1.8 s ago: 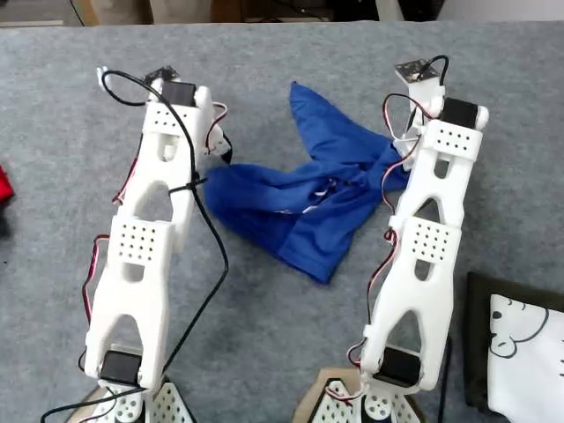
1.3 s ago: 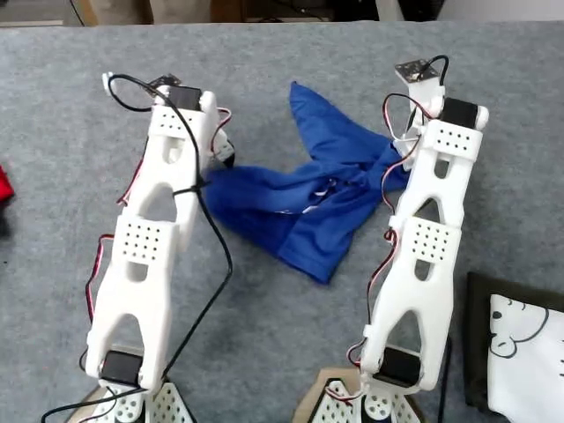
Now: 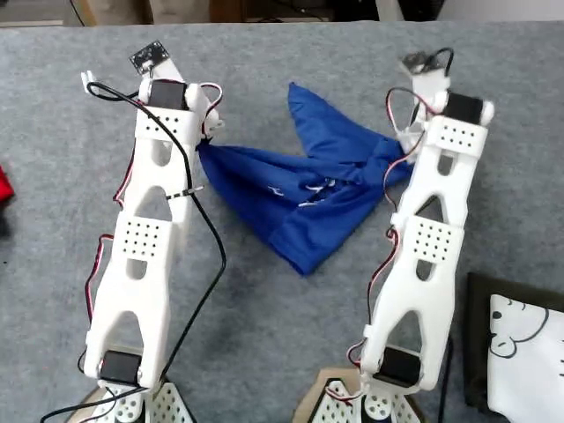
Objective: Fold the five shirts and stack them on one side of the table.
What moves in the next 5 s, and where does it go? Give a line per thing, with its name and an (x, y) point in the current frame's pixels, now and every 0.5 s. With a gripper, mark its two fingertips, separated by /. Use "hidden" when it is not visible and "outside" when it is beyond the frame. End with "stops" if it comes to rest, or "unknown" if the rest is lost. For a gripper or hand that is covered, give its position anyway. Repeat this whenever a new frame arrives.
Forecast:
blue T-shirt: (311, 182) (256, 173) (201, 165) (145, 157) (138, 155) (136, 155) (136, 157) (137, 161) stops
left gripper: (204, 144)/(197, 148) (138, 130)/(132, 135) (72, 117)/(67, 122) (6, 104)/(2, 108) outside outside outside outside outside outside outside
right gripper: (407, 159)/(414, 162) (360, 162)/(367, 164) (313, 164)/(320, 167) (266, 167)/(273, 169) (244, 178)/(251, 177) (231, 193)/(238, 190) (222, 197)/(232, 191) (211, 192)/(231, 178) (196, 217)/(217, 197) (190, 257)/(210, 234) (189, 262)/(209, 239)

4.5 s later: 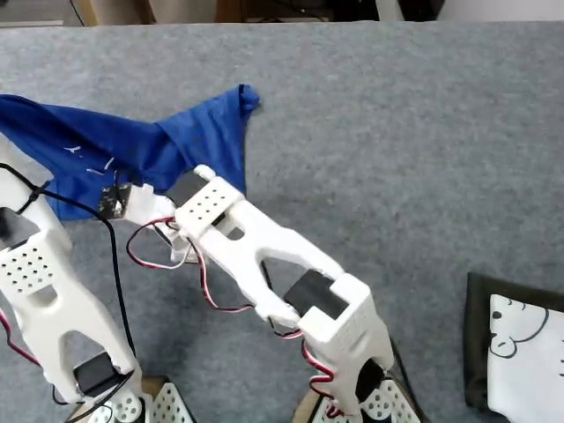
right gripper: (190, 257)/(210, 234) (189, 262)/(209, 239) (192, 256)/(206, 240) (199, 222)/(208, 214) (200, 210)/(208, 204) (195, 221)/(204, 215) (190, 233)/(200, 226) (186, 256)/(207, 236) (186, 271)/(210, 244) (194, 272)/(215, 247) (204, 262)/(219, 245)

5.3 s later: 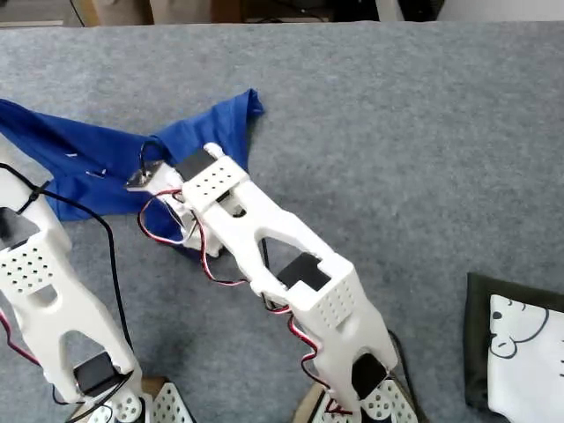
blue T-shirt: (141, 168) (141, 171) (140, 171) (139, 171) (138, 171) (138, 172) (137, 172) (137, 174) (147, 164) (176, 153) (265, 169)
left gripper: outside outside outside outside outside outside outside outside outside (56, 66)/(45, 71) (29, 22)/(10, 32)
right gripper: (206, 254)/(222, 238) (199, 257)/(224, 233) (188, 274)/(211, 245) (176, 291)/(199, 257) (175, 289)/(198, 256) (175, 287)/(196, 254) (176, 284)/(194, 258) (185, 278)/(195, 268) (228, 183)/(237, 177) (301, 82)/(314, 73) (464, 70)/(482, 49)

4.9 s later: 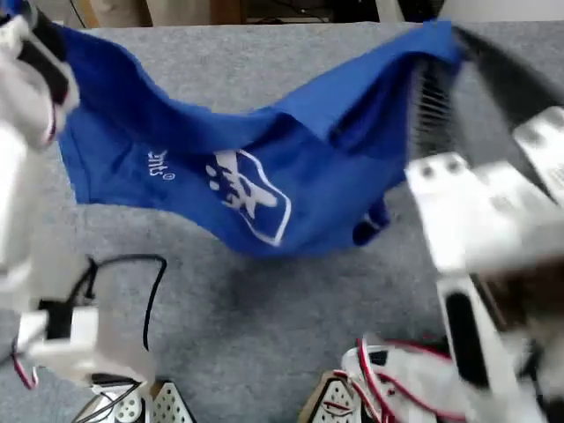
blue T-shirt: (251, 150) (309, 225) (313, 233) (307, 254) (278, 204) (257, 165) (254, 155) (261, 185) (266, 204) (269, 217) (269, 220)
left gripper: (26, 5)/(9, 14) (32, 88)/(10, 99) (11, 160)/(1, 168) (11, 186)/(5, 193) (39, 117)/(28, 126) (68, 62)/(53, 70) (86, 45)/(73, 52) (108, 132)/(97, 137) (128, 177)/(118, 182) (141, 207)/(131, 211) (136, 236)/(126, 239)
right gripper: (432, 51)/(455, 28) (561, 128)/(562, 110) outside outside outside (385, 5)/(394, 2) (370, 6)/(379, 2) (370, 47)/(379, 41) (370, 101)/(382, 96) (372, 168)/(385, 163) (379, 259)/(387, 254)

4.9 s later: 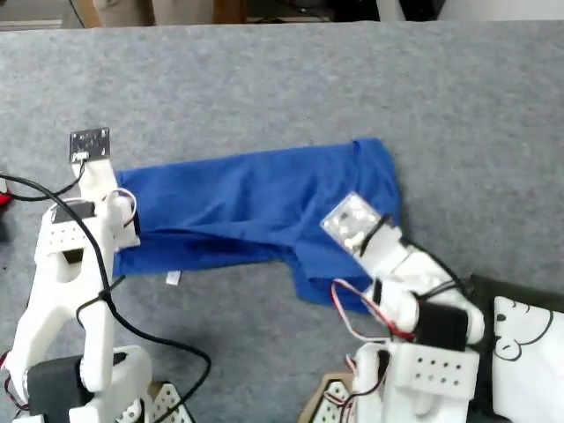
blue T-shirt: (269, 220) (269, 220) (269, 220) (267, 220) (267, 220) (267, 216) (264, 210) (259, 206) stops
left gripper: (134, 233)/(124, 236) (144, 248)/(134, 251) (148, 254)/(130, 257) (156, 240)/(113, 249) (145, 195)/(110, 209) (145, 180)/(122, 191) (130, 161)/(116, 168) (116, 135)/(100, 145) (122, 124)/(99, 138) (128, 136)/(109, 147) (129, 151)/(111, 160)
right gripper: (379, 256)/(388, 250) (377, 275)/(386, 270) (374, 280)/(405, 249) (374, 280)/(407, 245) (372, 225)/(404, 201) (370, 188)/(397, 174) (370, 180)/(393, 171) (370, 168)/(394, 160) (372, 148)/(395, 140) (375, 139)/(396, 134) (374, 141)/(395, 136)

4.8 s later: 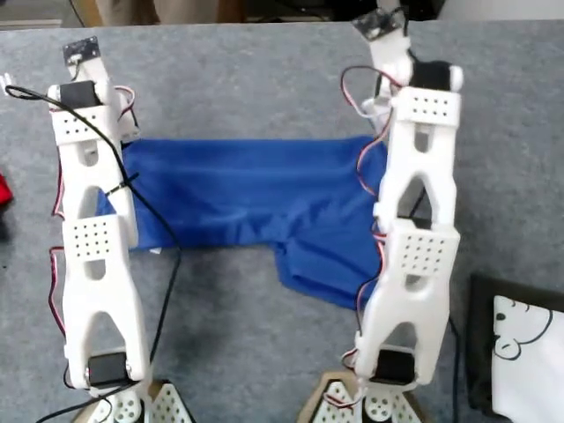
left gripper: (132, 143)/(115, 152) (124, 164)/(106, 172) (116, 185)/(98, 193) (114, 197)/(96, 204) (117, 207)/(98, 213) (113, 233)/(93, 240) (117, 251)/(99, 256) (113, 249)/(95, 255) (113, 258)/(101, 262) (106, 227)/(96, 232) (97, 196)/(88, 201)
right gripper: (377, 134)/(397, 130) (370, 152)/(392, 144) (362, 169)/(388, 158) (356, 209)/(381, 197) (352, 242)/(375, 231) stops

